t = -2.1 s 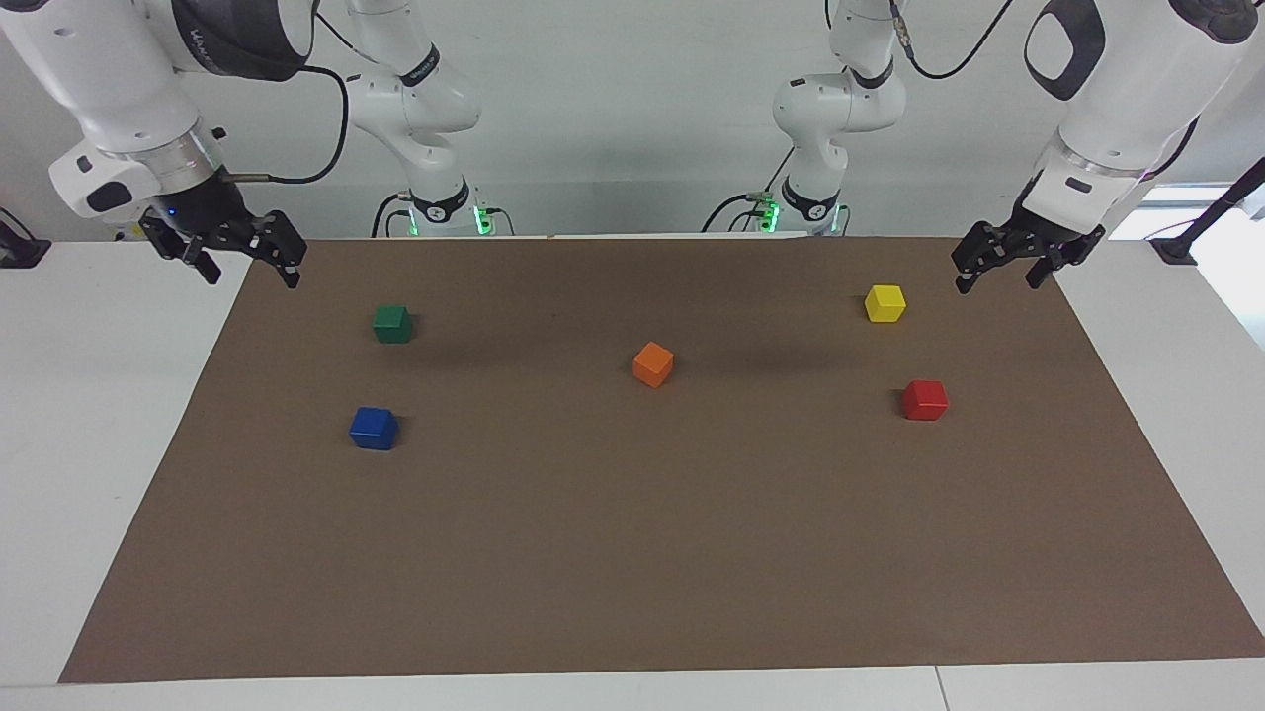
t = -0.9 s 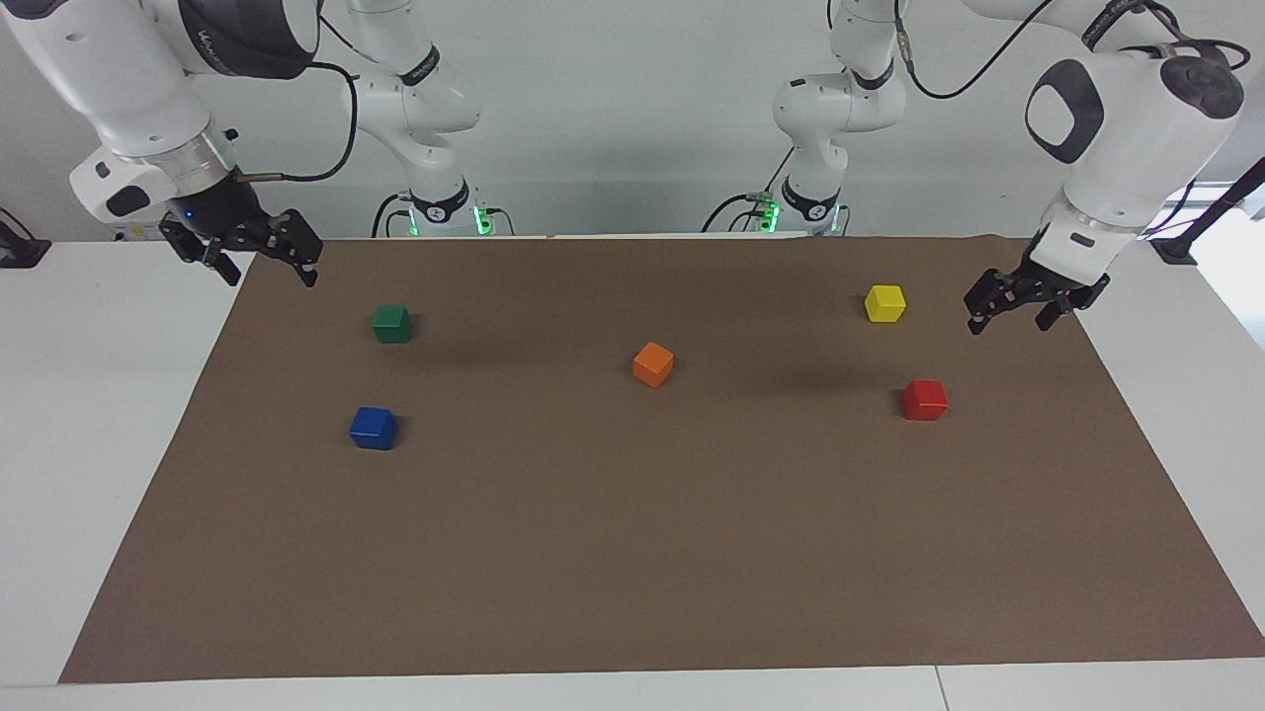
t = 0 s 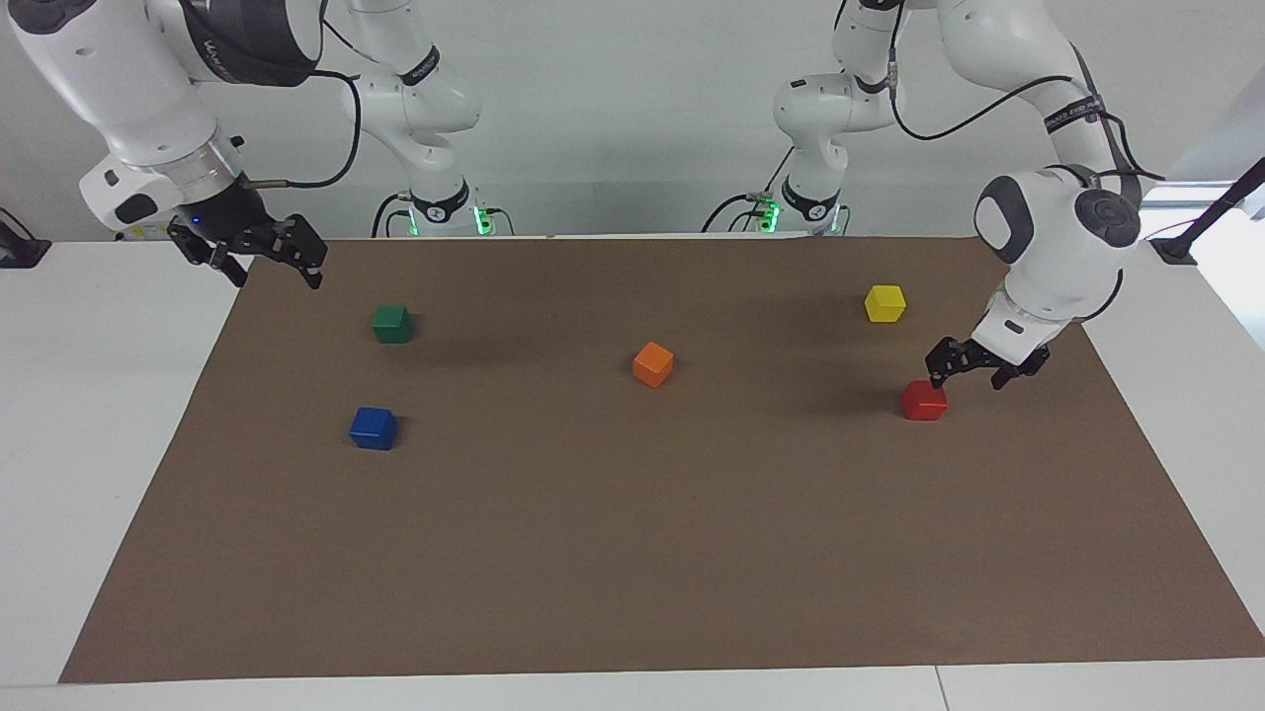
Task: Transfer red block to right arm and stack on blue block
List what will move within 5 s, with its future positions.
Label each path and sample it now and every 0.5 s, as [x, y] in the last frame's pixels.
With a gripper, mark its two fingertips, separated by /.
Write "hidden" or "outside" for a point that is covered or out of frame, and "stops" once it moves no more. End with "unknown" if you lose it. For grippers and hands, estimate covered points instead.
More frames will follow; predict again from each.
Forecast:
red block: [925, 399] [925, 399] [925, 399] [925, 399] [923, 398] [912, 376] [835, 323] [728, 273] [673, 276] [621, 271] [590, 265]
robot's left gripper: [939, 385]/[995, 385] [916, 391]/[969, 391] [902, 399]/[954, 400] [900, 404]/[948, 405] [903, 403]/[931, 403] [889, 367]/[913, 360] [807, 303]/[818, 286] [717, 289]/[721, 268] [670, 296]/[664, 270] [610, 287]/[602, 261] [581, 283]/[573, 259]
robot's right gripper: [244, 280]/[314, 282] [247, 280]/[317, 283] [254, 279]/[323, 281] [254, 278]/[323, 282] [255, 278]/[324, 282] [281, 281]/[347, 279] [377, 285]/[413, 254] [455, 279]/[448, 233] [486, 292]/[453, 252] [524, 286]/[489, 249] [546, 290]/[515, 254]

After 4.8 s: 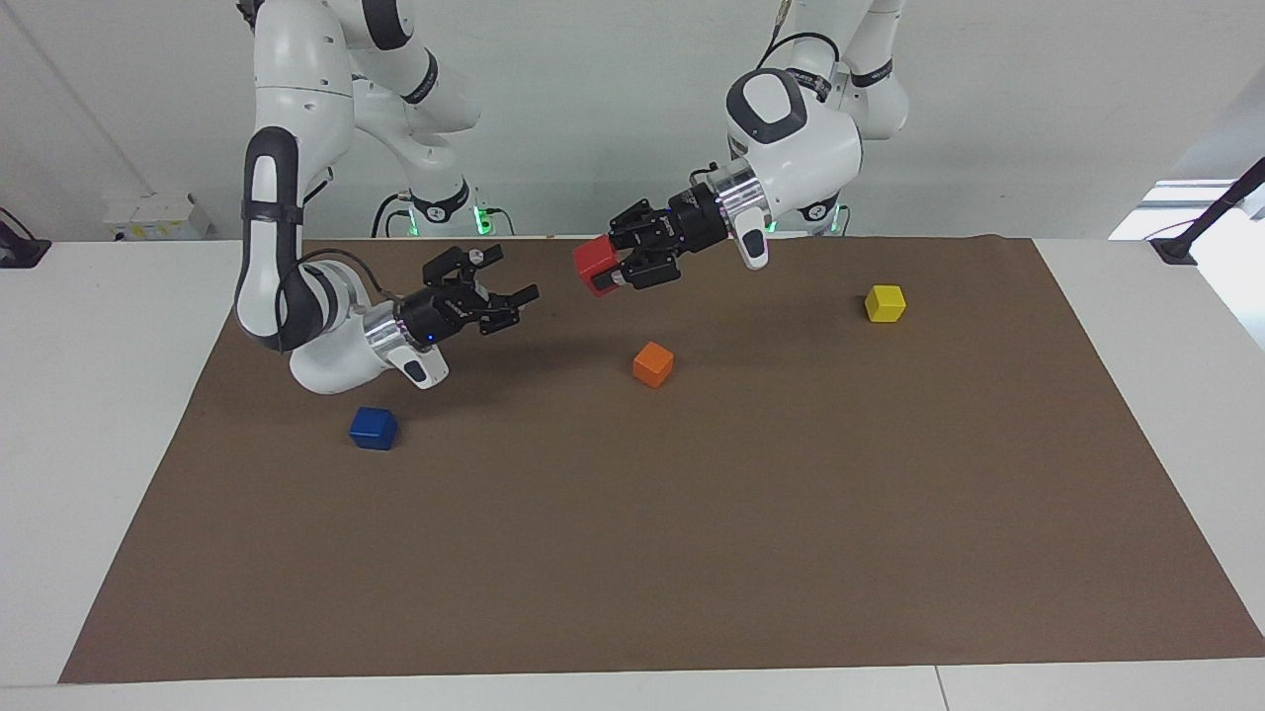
red block: [597, 265] [579, 265] [559, 273] [550, 281] [550, 285] [553, 293] [552, 302] [541, 304] [494, 303] [419, 313] [362, 336]
robot's left gripper: [593, 283]/[585, 259] [568, 289]/[560, 264] [549, 295]/[539, 269] [543, 298]/[532, 272] [545, 305]/[534, 279] [553, 307]/[534, 263] [592, 326]/[572, 276] [689, 349]/[668, 298] [792, 362]/[781, 319] [853, 353]/[873, 329] [907, 335]/[953, 321]
robot's right gripper: [537, 289]/[505, 252] [556, 297]/[527, 259] [563, 300]/[536, 262] [573, 303]/[548, 265] [573, 296]/[557, 272] [576, 305]/[561, 281] [573, 315]/[559, 291] [556, 318]/[553, 295] [509, 312]/[519, 293] [413, 323]/[442, 314] [350, 337]/[387, 336]

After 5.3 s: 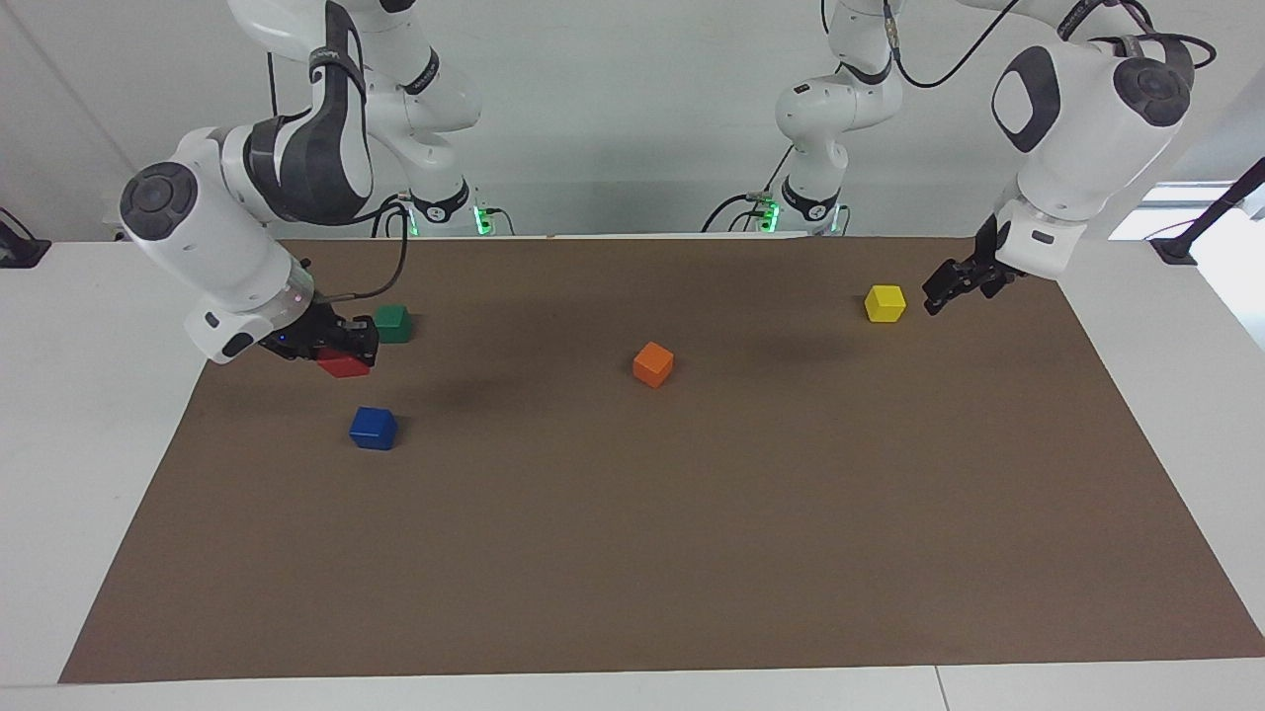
red block: [344, 354] [345, 390] [341, 401] [346, 410] [353, 419] stops
robot's left gripper: [933, 311]/[985, 294] [928, 288]/[985, 276] [944, 283]/[1003, 272] [933, 283]/[994, 273] [934, 284]/[995, 274] [935, 287]/[996, 277] [935, 288]/[997, 278] [935, 288]/[997, 279] [934, 288]/[995, 279] [947, 285]/[1006, 276] [951, 285]/[1010, 275]
robot's right gripper: [333, 360]/[370, 358] [336, 400]/[372, 398] [329, 409]/[363, 413] [336, 413]/[369, 419] [339, 425]/[372, 430] [348, 427]/[380, 431] [350, 427]/[382, 432] [348, 427]/[381, 431] [348, 425]/[379, 429] [347, 424]/[381, 429] [341, 410]/[397, 415]

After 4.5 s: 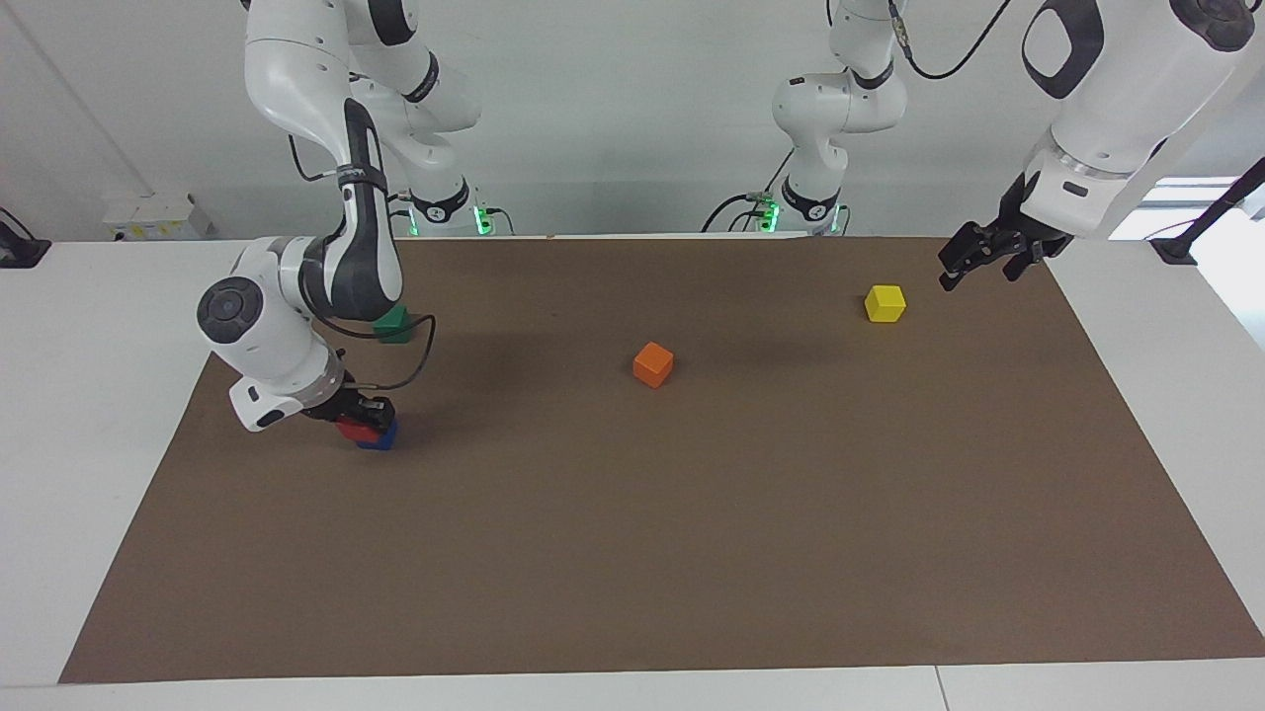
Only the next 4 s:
robot's right gripper: [347, 424]/[381, 428] [340, 408]/[396, 413] [313, 374]/[376, 378] [293, 292]/[360, 290] [272, 233]/[341, 232] [265, 240]/[334, 242] [252, 239]/[323, 243] stops

